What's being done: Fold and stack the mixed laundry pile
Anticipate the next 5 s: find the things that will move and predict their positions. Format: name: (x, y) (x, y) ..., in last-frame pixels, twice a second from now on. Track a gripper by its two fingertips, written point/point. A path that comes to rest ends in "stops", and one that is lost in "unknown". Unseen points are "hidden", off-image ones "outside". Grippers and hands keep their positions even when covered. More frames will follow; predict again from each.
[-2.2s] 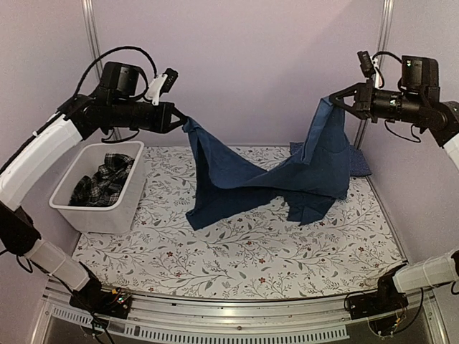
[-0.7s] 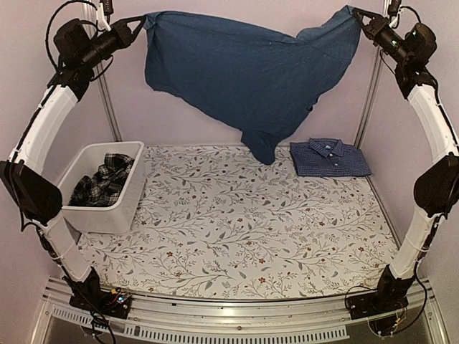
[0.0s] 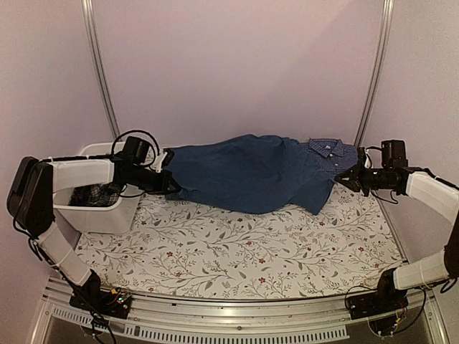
dark blue T-shirt: (252, 174) (250, 191) (244, 207) (245, 215) (245, 221) (245, 221) (245, 221) (245, 220) (245, 218) (244, 213) (244, 212)
robot's left gripper: (181, 190)/(181, 190) (175, 226)/(175, 226) (154, 248)/(154, 248) (149, 251)/(149, 251) (146, 233)/(160, 231) (162, 215)/(176, 213) (165, 212)/(178, 209) (164, 226)/(170, 225) (162, 221)/(167, 220) (156, 209)/(164, 207) (242, 208)/(250, 220)
robot's right gripper: (336, 178)/(336, 179) (342, 219)/(343, 220) (347, 247)/(347, 248) (349, 247)/(349, 248) (345, 212)/(351, 224) (330, 191)/(337, 195) (319, 199)/(327, 202) (333, 206)/(333, 206) (348, 211)/(348, 211) (343, 201)/(344, 201) (343, 204)/(343, 204)

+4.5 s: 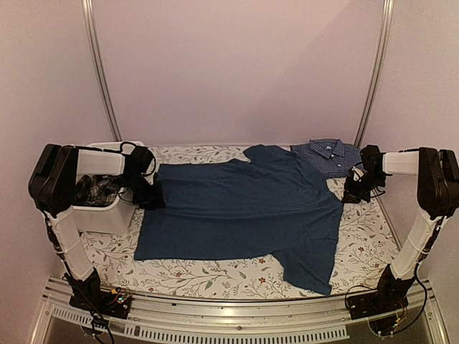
dark blue T-shirt: (244, 212) (244, 212) (244, 212) (244, 212) (237, 205) stops
robot's left gripper: (155, 208)/(165, 206) (248, 212)/(255, 224) (296, 243)/(294, 261) (298, 279)/(298, 285) (265, 200)/(265, 200) (268, 225)/(268, 225) (265, 227)/(265, 227) (260, 226)/(260, 226) (259, 226)/(259, 226) (258, 226)/(260, 226) (223, 207)/(234, 211)
robot's right gripper: (343, 201)/(343, 201) (343, 204)/(343, 204) (343, 206)/(343, 206) (344, 208)/(344, 208) (344, 207)/(344, 207) (337, 184)/(347, 189) (286, 211)/(293, 215) (284, 226)/(290, 229) (282, 233)/(286, 235) (288, 223)/(288, 224) (328, 256)/(328, 256)

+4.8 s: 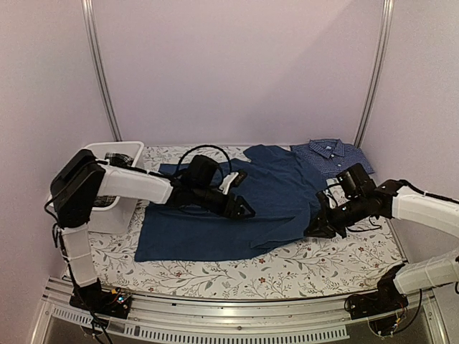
dark blue T-shirt: (233, 205) (239, 210) (244, 215) (244, 215) (244, 215) (244, 215) (243, 211) (242, 202) (243, 199) stops
robot's left gripper: (244, 212)/(254, 214) (186, 233)/(203, 236) (152, 254)/(168, 251) (130, 273)/(143, 266) (130, 265)/(139, 259) (138, 265)/(139, 265) (138, 245)/(138, 245) (143, 221)/(143, 221) (143, 220)/(143, 220) (145, 196)/(145, 196) (152, 201)/(152, 201)
robot's right gripper: (304, 234)/(305, 234) (344, 277)/(344, 278) (333, 276)/(333, 276) (329, 270)/(329, 271) (327, 268)/(327, 268) (327, 264)/(327, 264) (328, 236)/(328, 236) (333, 191)/(333, 191) (328, 184)/(329, 185) (321, 166)/(322, 166) (314, 171)/(314, 171)

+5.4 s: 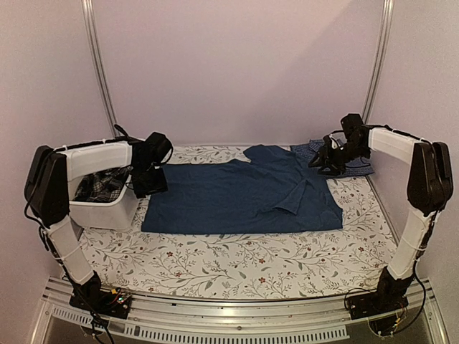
dark blue T-shirt: (243, 196) (243, 196) (242, 198) (243, 211) (244, 216) stops
robot's left gripper: (145, 196)/(160, 192) (183, 199)/(203, 199) (187, 216)/(206, 217) (176, 241)/(198, 244) (180, 222)/(206, 226) (179, 221)/(205, 224) (178, 220)/(203, 223) (180, 214)/(205, 218) stops
robot's right gripper: (310, 166)/(319, 172) (322, 192)/(330, 200) (318, 219)/(327, 226) (328, 239)/(337, 247) (300, 226)/(309, 233) (293, 232)/(302, 238) (275, 206)/(283, 213) (268, 194)/(275, 200) (293, 235)/(299, 239) (293, 233)/(299, 235) (291, 225)/(291, 225)

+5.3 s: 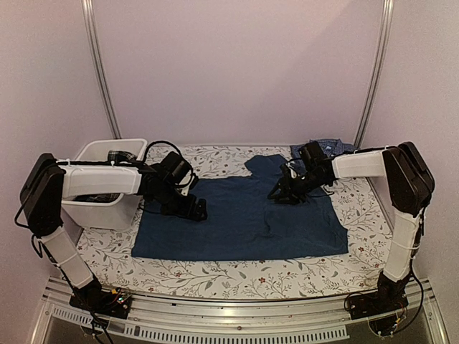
dark blue T-shirt: (244, 216) (244, 219) (245, 222) (251, 235) (252, 244) (252, 242) stops
robot's left gripper: (181, 213)/(206, 217) (179, 217)/(203, 222) (181, 225)/(204, 230) (188, 249)/(211, 257) (174, 237)/(199, 239) (171, 236)/(196, 236) (174, 212)/(197, 210) (171, 189)/(194, 187) (169, 189)/(192, 187) (167, 189)/(190, 187) (160, 188)/(182, 185)
robot's right gripper: (269, 197)/(276, 202) (295, 196)/(304, 201) (298, 218)/(308, 222) (308, 242)/(318, 248) (313, 231)/(325, 238) (317, 222)/(329, 231) (314, 173)/(325, 179) (306, 173)/(314, 176) (304, 183)/(310, 185) (299, 179)/(307, 181) (296, 181)/(297, 181)

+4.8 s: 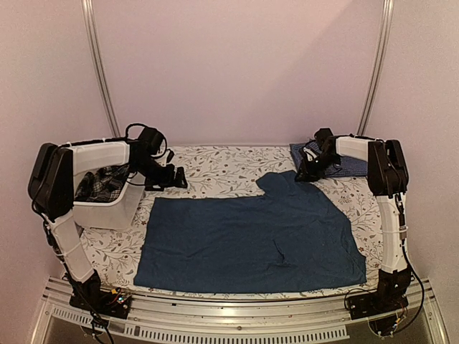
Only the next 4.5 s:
dark blue T-shirt: (253, 241) (253, 239) (254, 238) (254, 238) (254, 238) (252, 237) (250, 242) (251, 247) (252, 252) (252, 252)
robot's left gripper: (164, 189)/(186, 186) (161, 186)/(180, 187) (156, 191)/(166, 197) (156, 194)/(162, 199) (161, 197)/(161, 197) (157, 187)/(157, 187) (155, 200)/(155, 200) (150, 213)/(150, 213) (148, 224)/(148, 224) (148, 228)/(148, 228)
robot's right gripper: (296, 180)/(300, 181) (300, 175)/(300, 175) (304, 168)/(304, 168) (304, 170)/(304, 170) (304, 170)/(304, 170) (309, 171)/(310, 171) (317, 187)/(318, 187) (327, 209)/(327, 209) (331, 224)/(331, 225) (330, 229)/(330, 229)

